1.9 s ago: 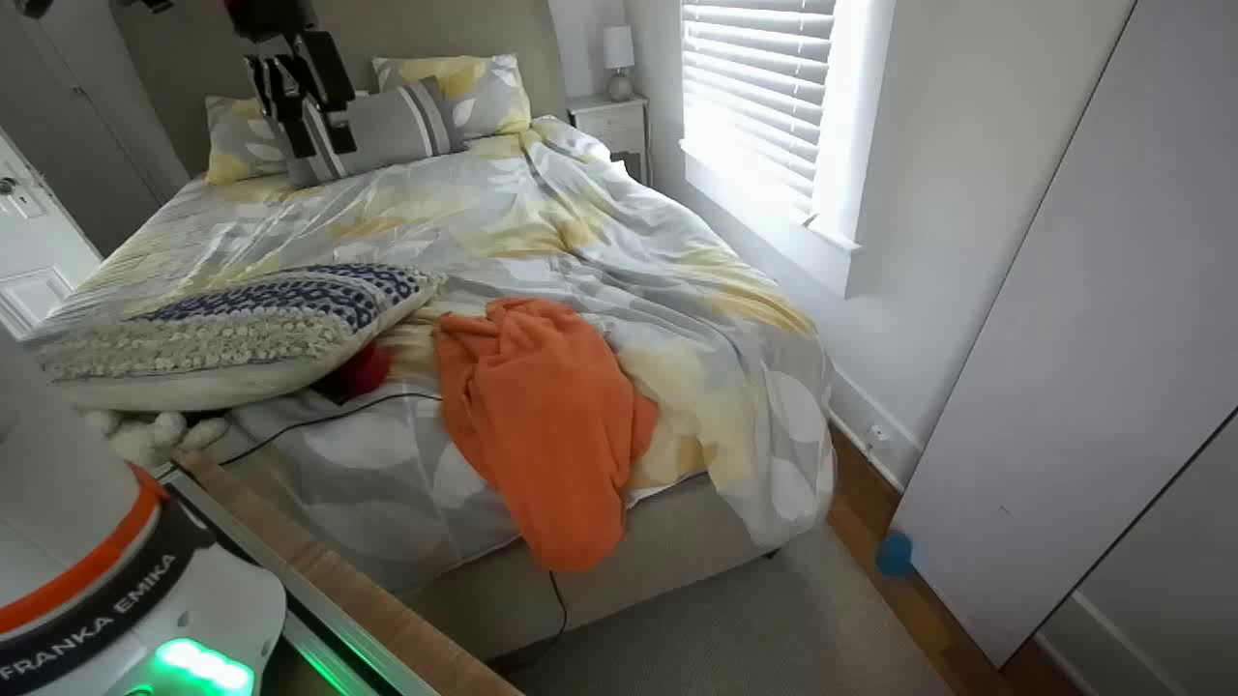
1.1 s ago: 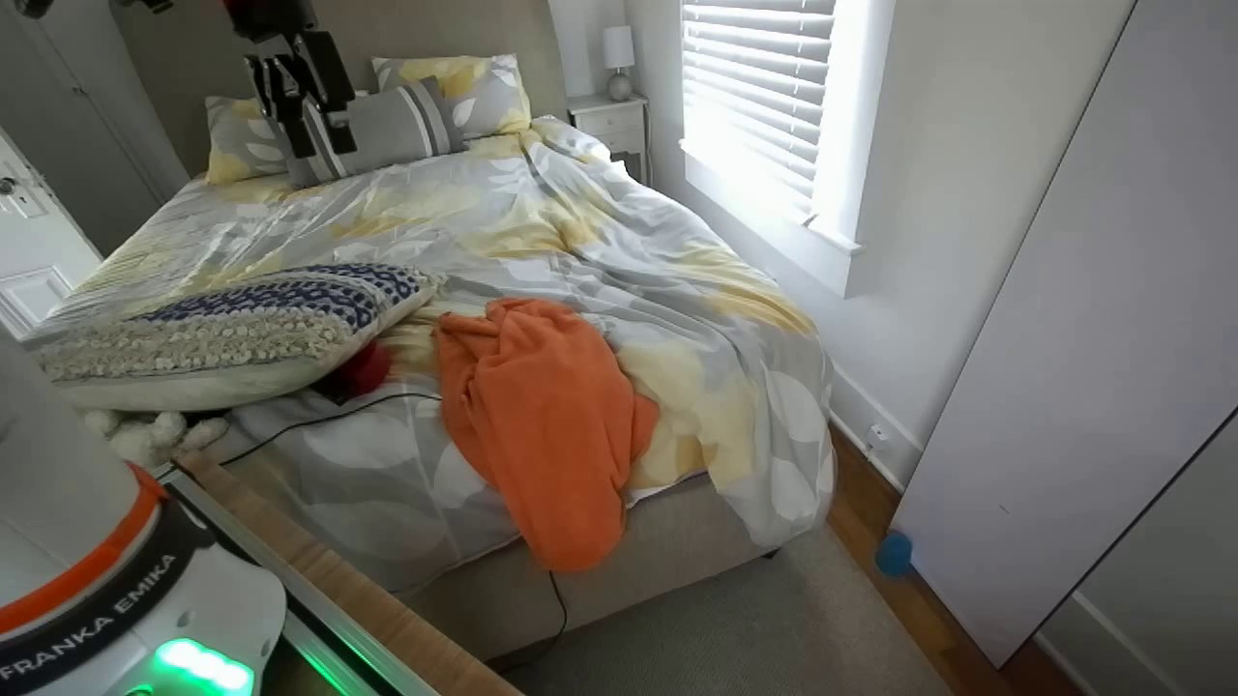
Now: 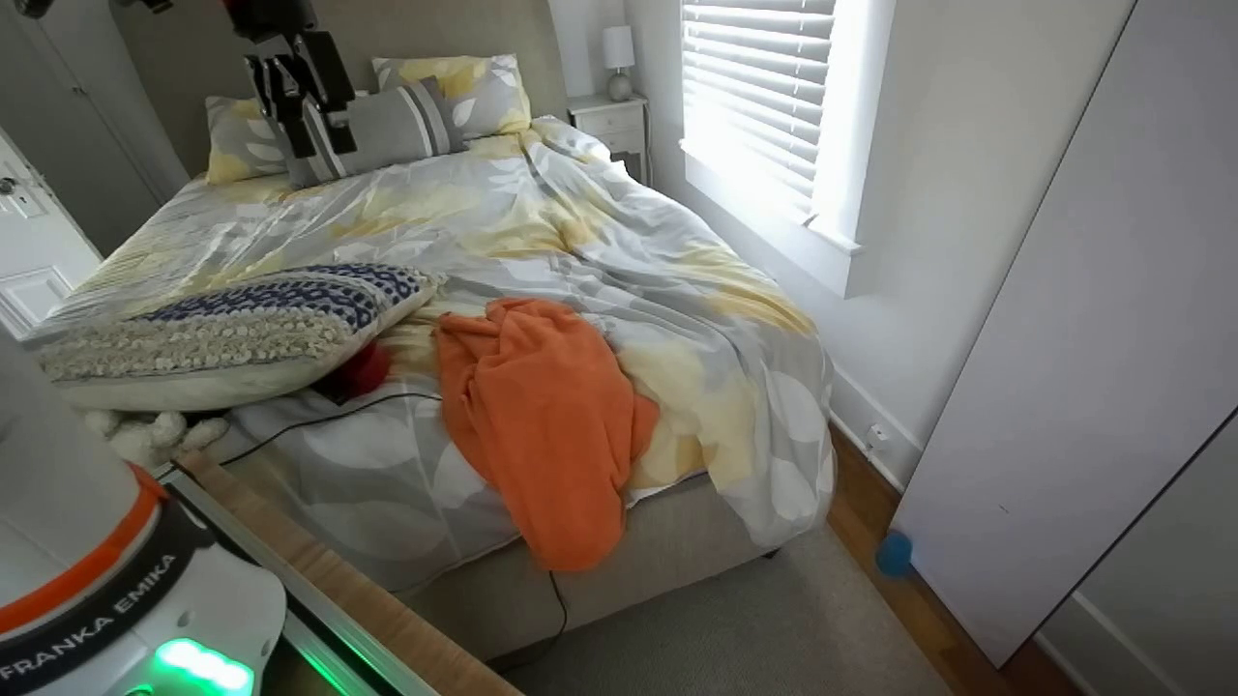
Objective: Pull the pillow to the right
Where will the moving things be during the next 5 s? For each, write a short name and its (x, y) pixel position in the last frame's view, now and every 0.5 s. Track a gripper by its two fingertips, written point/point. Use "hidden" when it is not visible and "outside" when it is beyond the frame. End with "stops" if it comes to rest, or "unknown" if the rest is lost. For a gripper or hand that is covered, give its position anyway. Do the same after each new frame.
gripper: (350, 153)/(312, 159) (349, 154)/(311, 159) (295, 206)/(249, 195) (304, 267)/(249, 238) (327, 285)/(271, 255) (353, 284)/(301, 253) (375, 331)/(332, 293) (352, 370)/(318, 322) (312, 381)/(283, 326) (311, 377)/(279, 322) (322, 374)/(285, 322)

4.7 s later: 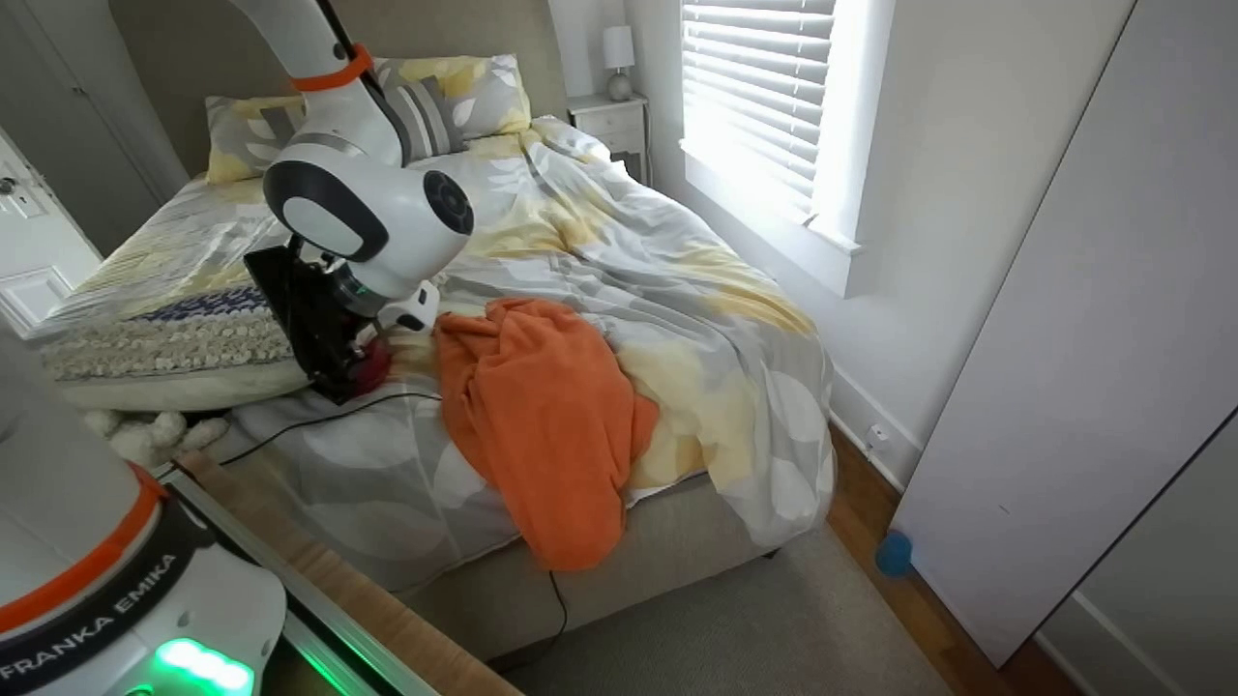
blue and cream textured pillow: (228, 336) (228, 336) (228, 336) (228, 335) (225, 314) (227, 302) (244, 280) (273, 240) (350, 228) (420, 228) (458, 228)
gripper: (313, 377)/(280, 322) (333, 376)/(295, 324) (333, 390)/(303, 340) (310, 353)/(301, 333) (329, 287)/(324, 280) (344, 242)/(338, 236) (348, 242)/(343, 236) (379, 149)/(374, 142) (453, 127)/(448, 122) (530, 138)/(526, 133) (532, 138)/(527, 133)

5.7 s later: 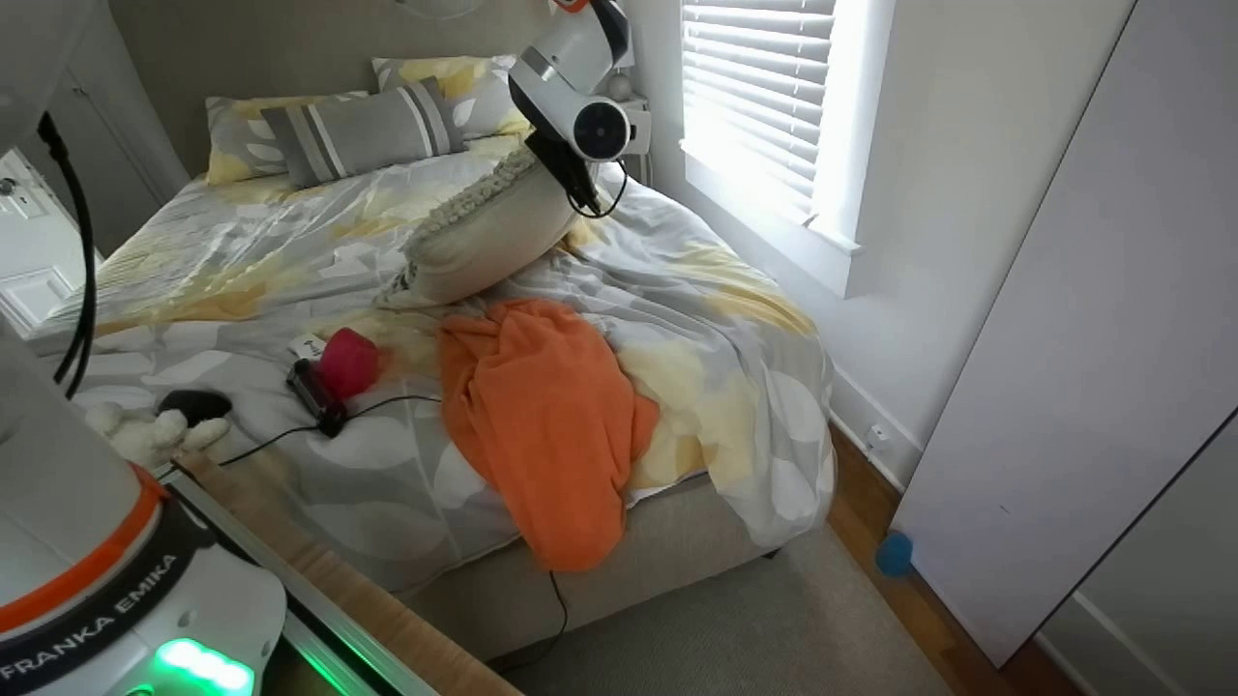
blue and cream textured pillow: (495, 228) (575, 222) (612, 241) (631, 254) (644, 259) (657, 263) (667, 267) stops
gripper: (591, 130)/(586, 125) (680, 119)/(676, 114) (744, 159)/(740, 154) (756, 188)/(751, 183) (779, 206)/(774, 201) (790, 217)/(782, 209) (800, 208)/(769, 187) (757, 205)/(717, 182) (746, 157)/(695, 140) (724, 162)/(670, 144) (666, 184)/(608, 159)

